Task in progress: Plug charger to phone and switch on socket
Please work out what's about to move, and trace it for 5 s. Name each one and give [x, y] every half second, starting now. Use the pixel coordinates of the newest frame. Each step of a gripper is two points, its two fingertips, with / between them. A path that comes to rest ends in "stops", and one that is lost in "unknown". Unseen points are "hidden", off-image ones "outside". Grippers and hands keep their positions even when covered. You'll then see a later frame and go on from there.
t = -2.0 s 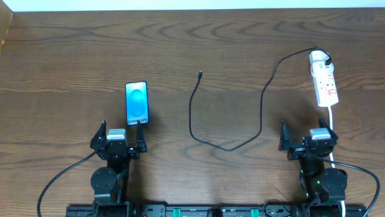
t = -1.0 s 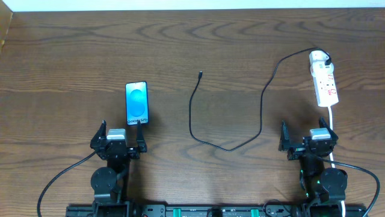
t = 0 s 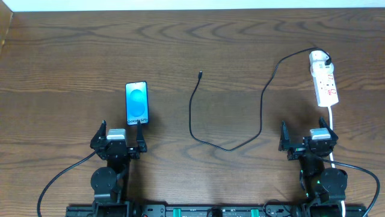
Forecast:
robot's left gripper: [106, 121]/[138, 122] [107, 122]/[138, 123] [105, 108]/[138, 109] [104, 83]/[138, 85] [103, 65]/[137, 66] [112, 67]/[143, 67] [117, 72]/[146, 72] [121, 83]/[147, 83] [122, 93]/[147, 91] [123, 102]/[148, 99] [124, 104]/[148, 101]

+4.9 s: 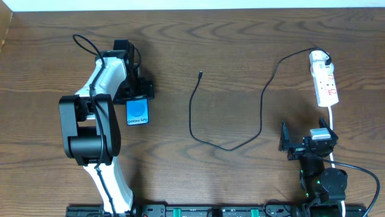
blue-screen smartphone: [137, 103] [137, 103] [137, 103] [137, 103] [138, 103] [138, 104] [140, 100] [157, 98] [160, 96] [167, 95] [174, 88]
robot's left gripper: [123, 101]/[148, 98] [124, 104]/[148, 101] [124, 104]/[148, 101] [125, 104]/[148, 101] [127, 103]/[146, 101] [127, 103]/[146, 101] [128, 99]/[148, 96] [148, 97]/[165, 90] [152, 100]/[165, 86] [159, 100]/[170, 82] [171, 96]/[176, 75]

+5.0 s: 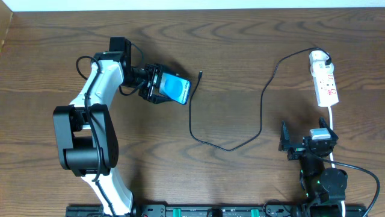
blue-screen smartphone: [174, 88] [182, 83] [182, 81] [183, 79] [184, 78] [184, 78] [184, 78] [184, 78] [184, 78] [183, 79] [181, 82]
robot's left gripper: [171, 96]/[176, 75] [179, 92]/[182, 70] [182, 90]/[183, 68] [182, 90]/[183, 67] [182, 90]/[183, 67] [182, 90]/[183, 67] [182, 90]/[183, 67] [182, 90]/[183, 67] [182, 90]/[183, 67] [182, 90]/[183, 67] [178, 93]/[179, 71]
robot's right gripper: [284, 122]/[318, 119] [284, 122]/[318, 119] [284, 122]/[318, 119] [284, 122]/[318, 119] [284, 122]/[318, 119] [284, 122]/[319, 119] [286, 120]/[321, 118] [289, 113]/[325, 110] [292, 78]/[327, 73] [285, 52]/[316, 45] [283, 38]/[312, 30]

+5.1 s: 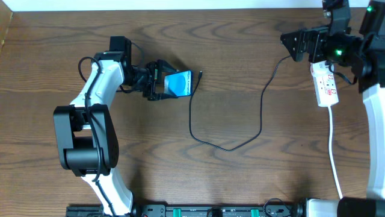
blue-screen smartphone: [179, 84] [176, 92] [174, 86] [179, 85] [179, 85] [184, 78] [196, 62] [196, 41] [193, 32] [186, 31] [182, 30]
robot's left gripper: [175, 94]/[177, 73] [170, 99]/[174, 79] [171, 95]/[171, 75] [177, 93]/[177, 73] [178, 93]/[178, 73] [178, 90]/[178, 72] [178, 82]/[181, 64] [179, 55]/[183, 39] [180, 32]/[182, 22] [180, 30]/[182, 22] [180, 26]/[180, 25]
robot's right gripper: [281, 37]/[309, 32] [238, 48]/[259, 50] [194, 67]/[208, 69] [182, 77]/[192, 77] [181, 83]/[185, 83] [181, 82]/[181, 82] [201, 58]/[201, 58] [203, 36]/[203, 36] [190, 32]/[190, 32] [183, 30]/[183, 30] [183, 29]/[183, 29]

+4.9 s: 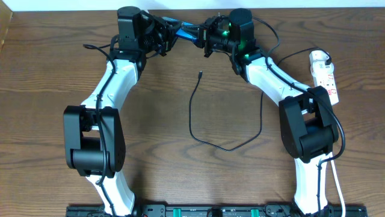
blue-screen smartphone: [182, 30] [182, 30] [170, 33] [159, 36] [151, 38] [143, 40] stops
robot's left gripper: [180, 27]/[181, 24] [180, 26]/[180, 25] [179, 27]/[179, 26] [160, 32]/[160, 32] [163, 38]/[163, 37] [147, 36]/[147, 35] stops
robot's right gripper: [183, 29]/[183, 29] [183, 29]/[183, 30] [183, 25]/[185, 40] [215, 44]/[223, 54] [211, 64]/[224, 69] [198, 65]/[211, 67] [196, 79]/[205, 81] [194, 78]/[201, 79] [197, 79]/[197, 79] [196, 75]/[196, 75] [195, 68]/[195, 68]

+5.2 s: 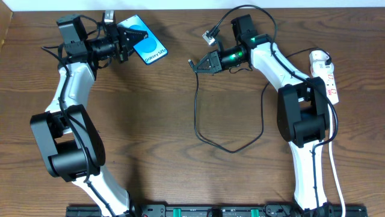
blue-screen smartphone: [143, 40] [143, 40] [142, 39] [141, 36] [141, 33] [140, 31] [140, 31] [139, 31] stops
black charger cable: [249, 104] [248, 103] [246, 102] [242, 100] [238, 97] [235, 96] [233, 96] stops
robot's left gripper: [146, 36]/[146, 35] [146, 36]/[146, 35] [146, 35]/[146, 34] [144, 23]/[144, 23] [145, 25]/[145, 24] stops
robot's right gripper: [195, 69]/[195, 69] [193, 69]/[193, 69] [185, 68]/[185, 68] [180, 58]/[180, 58] [165, 64]/[165, 64] [165, 64]/[165, 64] [161, 66]/[161, 66] [161, 67]/[161, 67] [161, 66]/[161, 66] [161, 63]/[161, 63] [158, 60]/[158, 60]

